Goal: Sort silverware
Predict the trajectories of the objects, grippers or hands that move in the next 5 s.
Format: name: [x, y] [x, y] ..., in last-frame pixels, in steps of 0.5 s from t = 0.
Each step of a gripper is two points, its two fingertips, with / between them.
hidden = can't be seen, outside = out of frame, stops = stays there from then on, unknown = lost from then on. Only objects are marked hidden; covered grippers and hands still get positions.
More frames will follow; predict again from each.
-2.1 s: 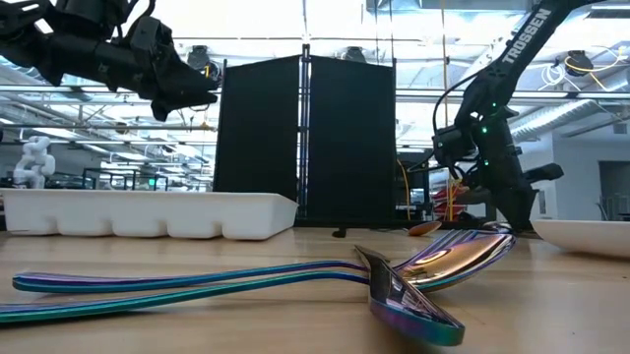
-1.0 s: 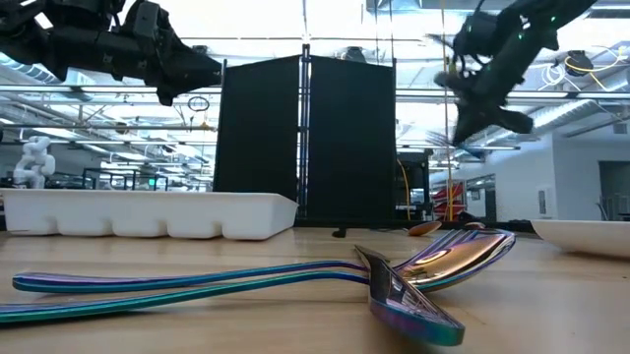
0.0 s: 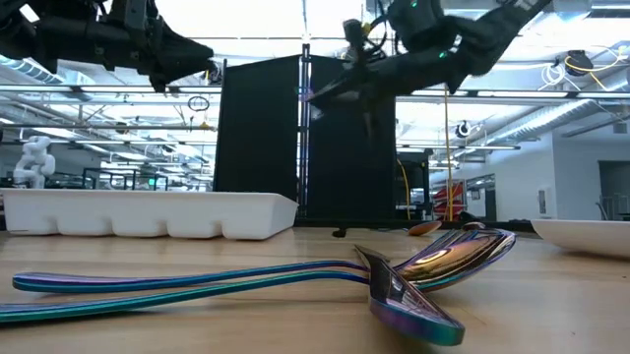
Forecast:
iridescent fork: [311, 104] [262, 129] [248, 148] [235, 167] [230, 180] [234, 183] hidden hidden hidden hidden hidden
robot's left gripper: [212, 62]/[212, 52] [206, 53]/[206, 43] [206, 55]/[206, 45] [206, 55]/[206, 45] [206, 54]/[206, 44] [206, 54]/[206, 44] [206, 54]/[206, 44] [206, 50]/[205, 39] [205, 40]/[199, 25] [198, 17]/outside outside
robot's right gripper: [306, 103]/[306, 103] [260, 129]/[260, 129] [220, 162]/[220, 162] [223, 177]/[223, 177] [229, 182]/[229, 182] [231, 182]/[233, 186] [230, 167]/[236, 175] [273, 83]/[278, 92] [507, 77]/[510, 89] outside outside

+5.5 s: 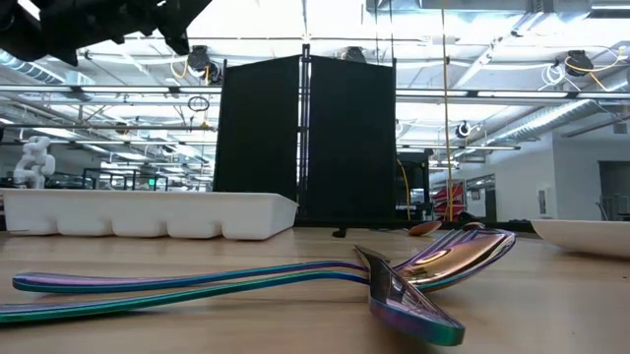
iridescent knife: hidden hidden hidden hidden [575, 233] [537, 254] [530, 258] stops

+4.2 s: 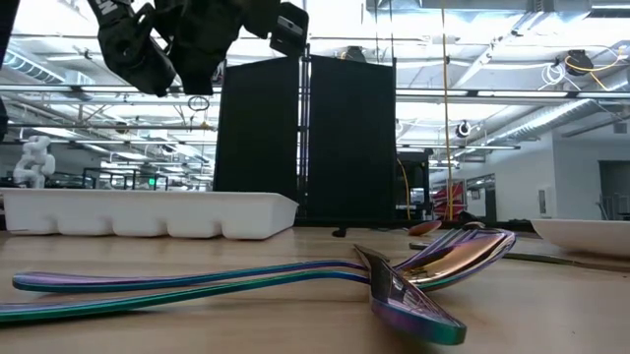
iridescent fork: hidden hidden hidden hidden hidden [243, 94] [263, 106] [267, 106] [276, 115] [284, 123] hidden
robot's left gripper: outside outside outside outside [212, 107]/[212, 107] [207, 115]/[207, 115] [225, 118]/[224, 118] [226, 120]/[225, 119] [228, 122]/[228, 122] [216, 75]/[211, 70] [178, 14]/[172, 3]
robot's right gripper: outside outside outside outside outside [312, 14]/[311, 36] [298, 75]/[298, 91] [315, 105]/[315, 115] [318, 115]/[318, 115] [335, 128]/[335, 128] [299, 72]/[299, 72]

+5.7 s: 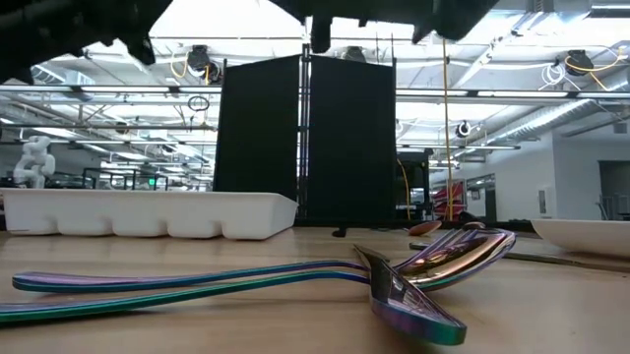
iridescent fork: hidden hidden hidden hidden hidden [243, 17] [235, 26] [235, 32] [241, 37] [246, 40] [240, 61]
robot's left gripper: outside [213, 3]/outside outside outside outside outside [224, 15]/[224, 15] [237, 17]/[237, 17] [240, 13]/[240, 13] [245, 15]/[245, 15] [246, 20]/[246, 18]
robot's right gripper: outside [226, 3]/[226, 3] [226, 6]/[226, 6] [227, 4]/[227, 4] [228, 2]/[228, 3] [223, 11]/[232, 29] [234, 5]/[244, 29] [237, 15]/[246, 36] [237, 25]/[244, 41] [238, 27]/[242, 35] [241, 29]/[241, 30]

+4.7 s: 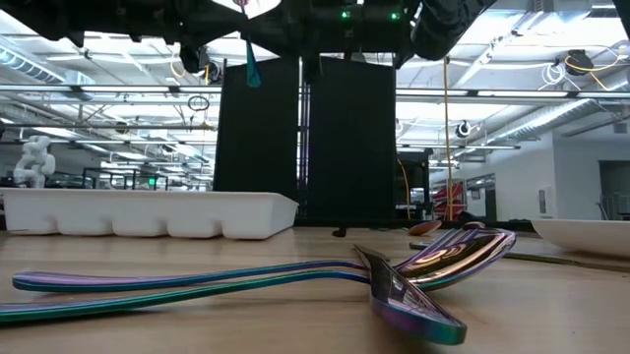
iridescent fork: [248, 41] [235, 74] [222, 106] [215, 148] [217, 183] [219, 190] [222, 193] [225, 191] hidden hidden hidden
white cutlery tray: [151, 213] [151, 213] [151, 213] [151, 213] [148, 213] [140, 213] stops
robot's left gripper: [247, 19]/[247, 19] [243, 29]/[242, 21] [200, 71]/[201, 62] [190, 61]/[190, 52] [188, 49]/[188, 39] [188, 38]/[188, 28] [189, 40]/[188, 30] [188, 42]/[188, 32] [188, 42]/[188, 32] [188, 38]/[186, 27] outside
robot's right gripper: [240, 29]/[241, 32] [242, 29]/[242, 29] [247, 76]/[247, 76] [216, 149]/[216, 149] [225, 174]/[225, 174] [216, 199]/[216, 199] [211, 194]/[218, 202] [205, 185]/[218, 198] [207, 192]/[220, 204] [220, 134]/[233, 144] [278, 37]/[284, 64]

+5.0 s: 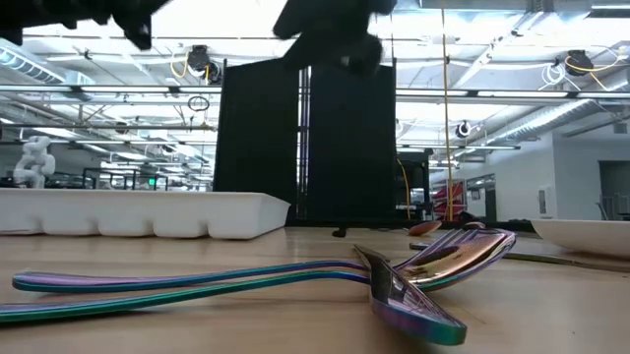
iridescent fork: [250, 270] [250, 270] [250, 270] [242, 261] [205, 207] [183, 129] [213, 54] [219, 71] [244, 106] [215, 166] hidden
iridescent knife: [406, 297] [406, 297] [406, 297] [408, 297] [414, 295] [405, 294] [423, 301] stops
iridescent spoon: [266, 281] [266, 281] [266, 281] [270, 282] [283, 284] stops
robot's left gripper: outside outside outside outside outside outside outside [174, 4]/outside [182, 56]/[177, 44] [178, 78]/[175, 69] [172, 99]/[169, 89]
robot's right gripper: [278, 37]/[284, 64] [286, 139]/[277, 144] [283, 204]/[276, 200] [296, 285]/[292, 278] [185, 209]/[185, 209] [194, 106]/[194, 106] [206, 42]/[206, 42] [227, 84]/[227, 84] [252, 112]/[252, 112] [218, 162]/[218, 162] [206, 196]/[206, 196]

